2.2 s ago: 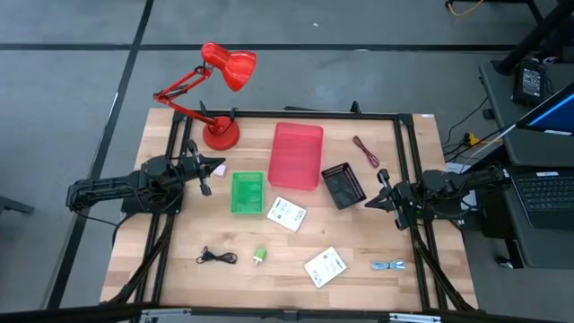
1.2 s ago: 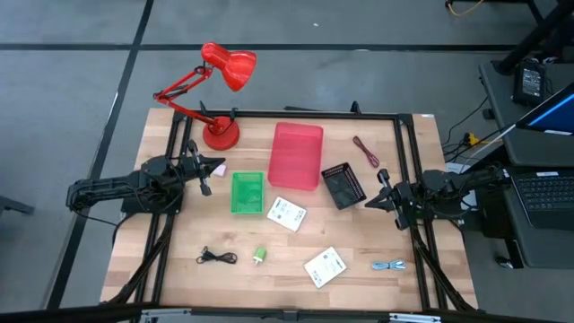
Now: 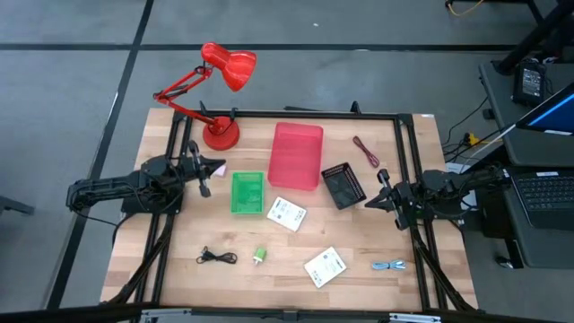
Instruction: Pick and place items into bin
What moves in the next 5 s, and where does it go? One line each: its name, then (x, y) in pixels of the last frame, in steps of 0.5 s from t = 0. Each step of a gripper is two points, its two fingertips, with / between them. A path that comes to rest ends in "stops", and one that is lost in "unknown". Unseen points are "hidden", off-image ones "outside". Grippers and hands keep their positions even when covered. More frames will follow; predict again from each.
robot's left gripper: (226, 162)/(226, 162) (227, 167)/(227, 167) (227, 174)/(227, 174) (228, 170)/(228, 170) (233, 167)/(233, 167) (246, 175)/(246, 176) (260, 193)/(260, 193) (262, 211)/(262, 211) (274, 221)/(274, 221) stops
robot's right gripper: (366, 206)/(366, 206) (366, 206)/(366, 206) (363, 187)/(363, 187) (364, 180)/(364, 180) (364, 173)/(364, 173) (359, 175)/(359, 175) (336, 189)/(336, 189) (325, 206)/(325, 206) (321, 208)/(321, 208) (320, 213)/(320, 211) (313, 228)/(314, 218)

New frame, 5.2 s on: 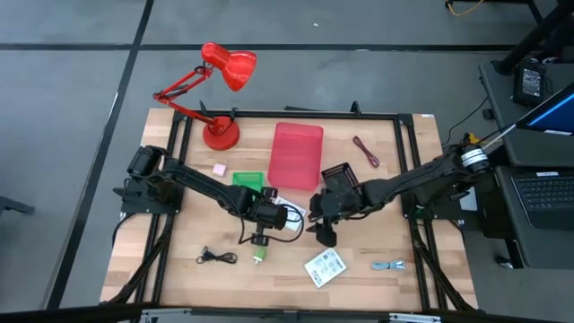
robot's right gripper: (307, 231)/(309, 219) (301, 225)/(304, 214) (299, 219)/(302, 208) (299, 217)/(302, 206) (303, 217)/(306, 206) stops

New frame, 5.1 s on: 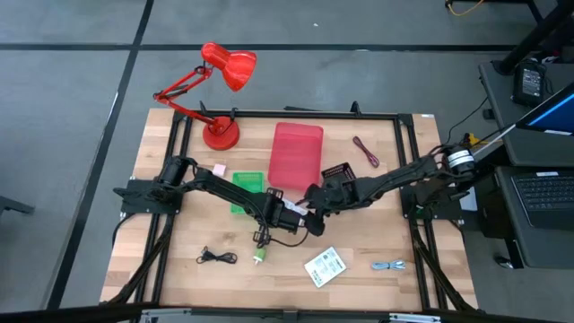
robot's right gripper: (302, 217)/(307, 208) (301, 214)/(307, 205) (300, 213)/(306, 204) (296, 216)/(301, 207) (293, 221)/(298, 212) (297, 219)/(302, 211) (301, 218)/(306, 209) (301, 215)/(306, 207) (300, 217)/(306, 210) (299, 220)/(302, 214) (301, 222)/(301, 222)

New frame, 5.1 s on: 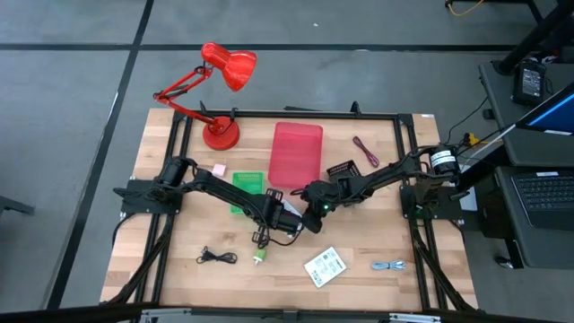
white printed packet: (291, 216) (291, 221) (291, 216) (291, 209) (286, 202) (286, 193) (284, 180) (287, 174) (308, 165) (334, 168) (342, 172)
robot's left gripper: (271, 217)/(271, 217) (274, 217)/(274, 217) (274, 210)/(274, 210) (261, 208)/(261, 208) (248, 202)/(248, 203) (240, 195)/(240, 195) (239, 192)/(239, 192) stops
robot's right gripper: (301, 222)/(301, 222) (303, 220)/(303, 220) (306, 217)/(306, 216) (308, 209)/(308, 209) (302, 202)/(302, 202) (302, 198)/(302, 197) (300, 185)/(300, 185) (301, 182)/(301, 181) (325, 170)/(326, 170) (352, 174)/(352, 174) (364, 178)/(364, 177)

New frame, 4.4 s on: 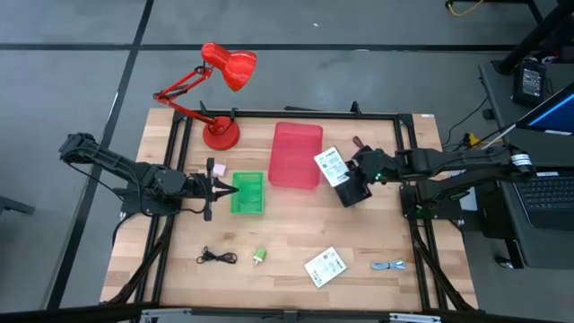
white printed packet: (333, 167) (340, 171) (348, 176) (348, 179) (346, 183) (347, 189) stops
robot's right gripper: (348, 173)/(349, 173) (364, 177)/(364, 177) (365, 181)/(365, 181) (362, 187)/(363, 187) (358, 188)/(359, 187) (356, 188)/(359, 185) (349, 183)/(351, 181) (330, 171)/(330, 171) (328, 166)/(328, 166) (345, 147)/(345, 147) (362, 148)/(362, 148)

